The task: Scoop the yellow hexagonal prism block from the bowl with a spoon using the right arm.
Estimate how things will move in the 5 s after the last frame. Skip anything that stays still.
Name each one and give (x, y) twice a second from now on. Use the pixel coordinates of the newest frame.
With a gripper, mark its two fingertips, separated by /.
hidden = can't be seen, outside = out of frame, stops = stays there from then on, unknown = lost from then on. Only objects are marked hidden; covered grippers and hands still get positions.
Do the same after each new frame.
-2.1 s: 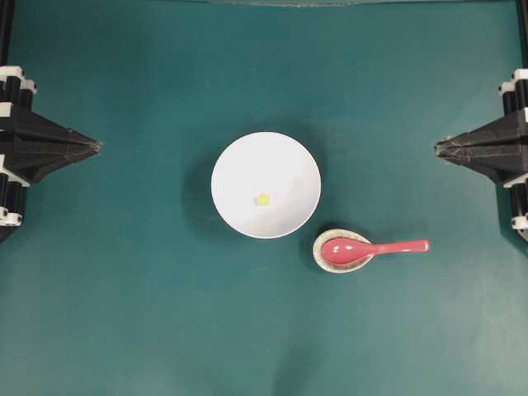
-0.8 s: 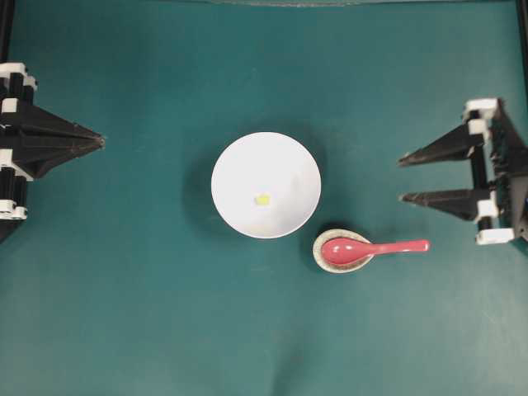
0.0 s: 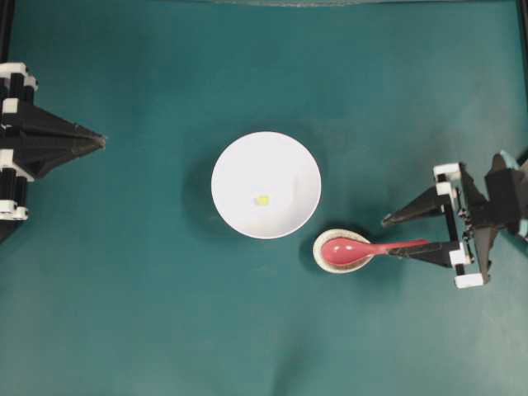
red spoon: (367, 250) (367, 250) (367, 250) (367, 250) (367, 250) (366, 249) (357, 256) (347, 234) (338, 200) (326, 179) (313, 186)
robot's right gripper: (398, 261)/(389, 212) (394, 269)/(388, 222) (391, 271)/(386, 225) (389, 270)/(385, 225) (390, 268)/(385, 227) (389, 262)/(385, 233) (380, 268)/(376, 240) (370, 246)/(368, 217) (360, 211)/(360, 182) (347, 189)/(349, 160) (329, 193)/(331, 164)

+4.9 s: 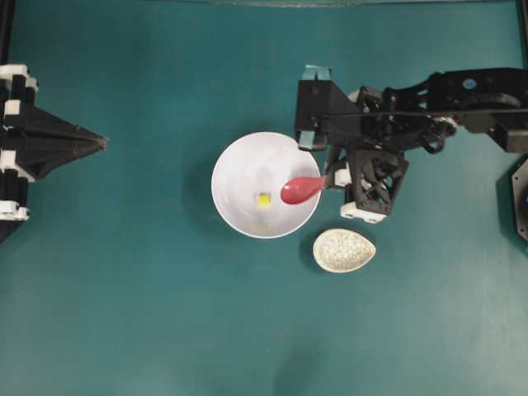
red spoon: (314, 186) (310, 186) (302, 186) (292, 189) (282, 193) (271, 190) (283, 179) (294, 181) (294, 184) (274, 181) (263, 180)
yellow hexagonal block: (262, 200) (262, 200) (262, 200) (257, 200) (251, 201) hidden hidden (260, 188) (259, 188) (241, 187) (228, 186)
robot's right gripper: (333, 193)/(335, 165) (326, 194)/(327, 166) (315, 193)/(317, 166) (301, 194)/(303, 167) (292, 203)/(293, 175) (281, 198)/(282, 169) (293, 186)/(297, 158) (311, 187)/(316, 160) (309, 193)/(315, 167) (283, 188)/(289, 162) (268, 186)/(274, 160)

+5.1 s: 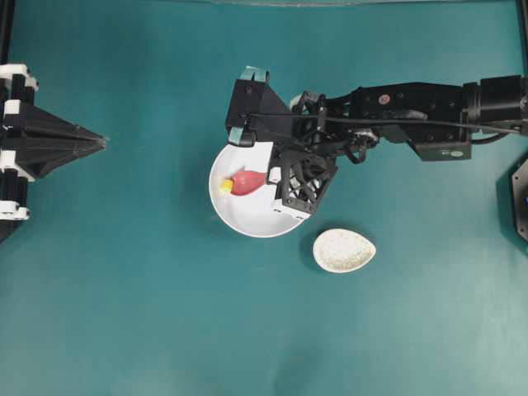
red spoon: (261, 180) (258, 180) (266, 180) (274, 179) (291, 185) (296, 185) (288, 181) (280, 182) (270, 182) (256, 181) (259, 180)
yellow hexagonal block: (226, 186) (224, 185) hidden hidden (253, 187) (253, 187) (252, 187) (248, 188) (239, 187) (225, 186) (225, 184)
robot's right gripper: (267, 186)/(273, 159) (264, 186)/(270, 159) (271, 184)/(277, 157) (274, 182)/(281, 155) (306, 190)/(312, 162) (312, 192)/(318, 165) (299, 189)/(305, 163) (288, 188)/(295, 161) (275, 187)/(282, 161) (262, 186)/(269, 160) (264, 185)/(271, 159)

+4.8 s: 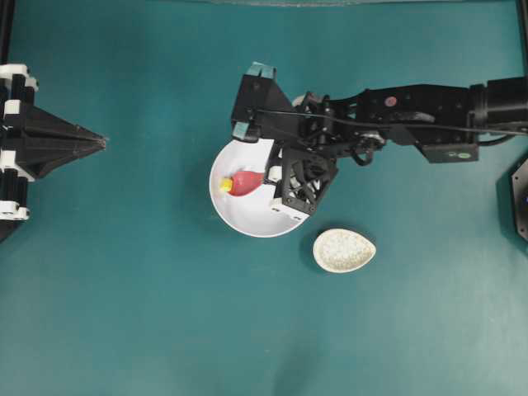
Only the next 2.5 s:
red spoon: (259, 181) (259, 179) (260, 173) (271, 166) (283, 158) (285, 156)
yellow hexagonal block: (226, 185) (224, 181) (225, 173) (240, 166) (255, 159) (257, 157)
robot's right gripper: (264, 186)/(270, 160) (267, 187)/(274, 160) (275, 184)/(281, 157) (301, 172)/(305, 143) (309, 172)/(312, 141) (309, 170)/(312, 138)

